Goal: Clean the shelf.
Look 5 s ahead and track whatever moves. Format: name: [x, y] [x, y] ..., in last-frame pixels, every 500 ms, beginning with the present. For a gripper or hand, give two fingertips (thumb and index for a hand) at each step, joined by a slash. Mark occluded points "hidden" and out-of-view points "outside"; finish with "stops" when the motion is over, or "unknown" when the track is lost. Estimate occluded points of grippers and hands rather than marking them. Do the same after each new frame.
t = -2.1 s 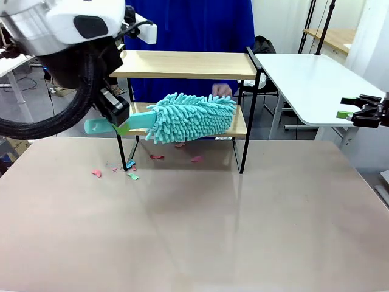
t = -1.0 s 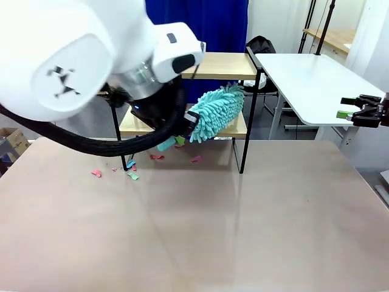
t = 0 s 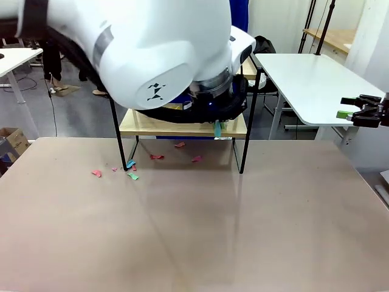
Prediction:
teal microfiber duster: [220, 105] hidden hidden hidden [135, 120] [123, 120] [137, 107] [136, 122] [124, 154] [100, 184] [89, 188]
yellow paper scrap: [174, 107] hidden hidden hidden hidden hidden [109, 153] stops
white paper scrap: [187, 106] hidden hidden hidden hidden [115, 155] [115, 155] hidden hidden [115, 155] [115, 155]
robot's left gripper: [223, 125]/[217, 125] [236, 141]/[231, 141] [237, 146]/[232, 146] [207, 152]/[203, 152] [126, 153]/[121, 152] [112, 150]/[107, 149] [123, 135]/[118, 134] [131, 127]/[126, 126] [94, 153]/[91, 151] [8, 175]/[9, 171] outside

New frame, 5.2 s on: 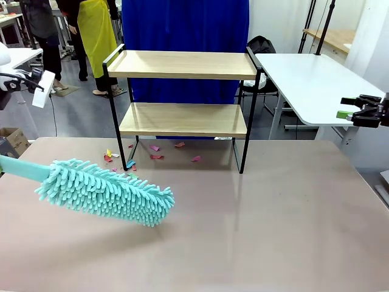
teal microfiber duster: [85, 190] [85, 189] [85, 189] [85, 189] [85, 189] [85, 189] [99, 191] [122, 193] [169, 179] [188, 178] [202, 178]
human hand: outside outside [193, 132]/[195, 140] [193, 135]/[195, 146] [192, 136]/[196, 151] [192, 136]/[196, 151] [192, 136]/[196, 151] [192, 136]/[196, 150] [210, 106]/[215, 112] outside outside
robot's left gripper: outside outside outside outside outside outside outside/[0, 171] [40, 199]/[39, 196] [118, 200]/[114, 199] [130, 200]/[125, 198] [155, 207]/[150, 205]

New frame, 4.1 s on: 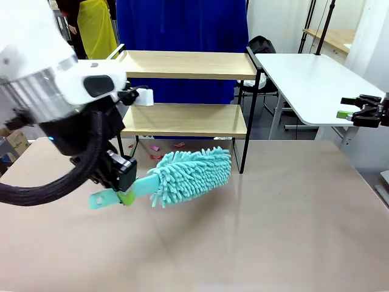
teal microfiber duster: [176, 178] [190, 178] [204, 178] [216, 175] [216, 164] [216, 165] [217, 165] [212, 164] [188, 164] [154, 163] [136, 162]
robot's left gripper: [127, 200]/[123, 198] [129, 200]/[124, 198] [167, 208]/[162, 207] [206, 203]/[201, 204] [221, 186]/[216, 187] [222, 191]/[217, 191] [225, 197]/[220, 198] [224, 193]/[219, 194] [200, 193]/[196, 194] [144, 197]/[140, 198] [134, 191]/[130, 192]

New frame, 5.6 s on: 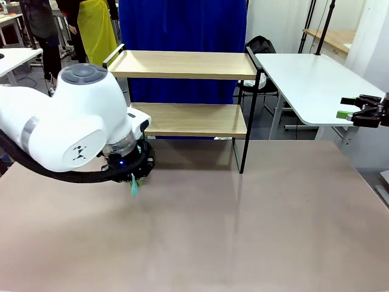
teal microfiber duster: [139, 155] [147, 156] [135, 163] [118, 172] [99, 170] [96, 157] [95, 161] [106, 159] [133, 157] [160, 154] [168, 151]
robot's left gripper: [139, 184]/[135, 185] [135, 178]/[131, 178] [117, 183]/[113, 182] [67, 192]/[64, 190] [6, 177]/[6, 173] [6, 171]/[6, 167] [6, 173]/[6, 169] [6, 173]/[6, 169] [27, 174]/[28, 169] [68, 164]/[70, 159] [83, 163]/[84, 159]
robot's right gripper: [341, 102]/[338, 113] [341, 102]/[338, 113] [341, 102]/[338, 113] [341, 102]/[338, 113] [341, 102]/[338, 113] [341, 102]/[338, 113] [341, 102]/[338, 113] [341, 102]/[338, 113] [348, 70]/[351, 82] [321, 66]/[337, 77] [304, 79]/[321, 89]

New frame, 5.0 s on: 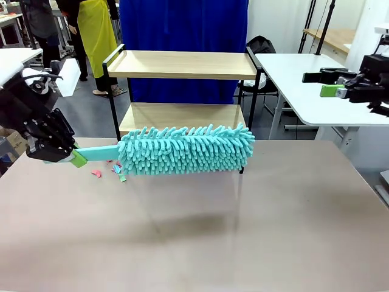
robot's left gripper: [83, 163]/[84, 159] [79, 164]/[80, 160] [79, 164]/[80, 160] [79, 164]/[80, 160] [79, 164]/[80, 160] [79, 164]/[80, 160] [79, 164]/[80, 160] [79, 164]/[80, 160] [77, 167]/[80, 156] [74, 165]/[82, 142] [24, 131]/[38, 107]
robot's right gripper: [304, 79]/[321, 89] [287, 92]/[304, 103] [247, 125]/[261, 138] [232, 137]/[243, 152] [218, 137]/[228, 153] [213, 138]/[224, 154] [210, 144]/[214, 149] [210, 149]/[213, 153] stops

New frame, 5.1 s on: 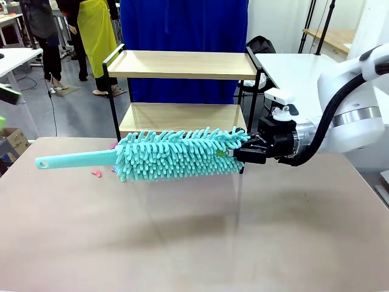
teal microfiber duster: [163, 155] [178, 117] [193, 79] [257, 63] [334, 51] [359, 55] [338, 96] [332, 108] stops
robot's left gripper: [4, 125]/[19, 100] outside outside stops
robot's right gripper: [211, 149]/[213, 152] [211, 148]/[213, 151] [237, 89]/[239, 92] [294, 43]/[293, 44] [362, 55]/[358, 54] [379, 61]/[374, 61] [355, 101]/[350, 101] [348, 112]/[344, 112] stops

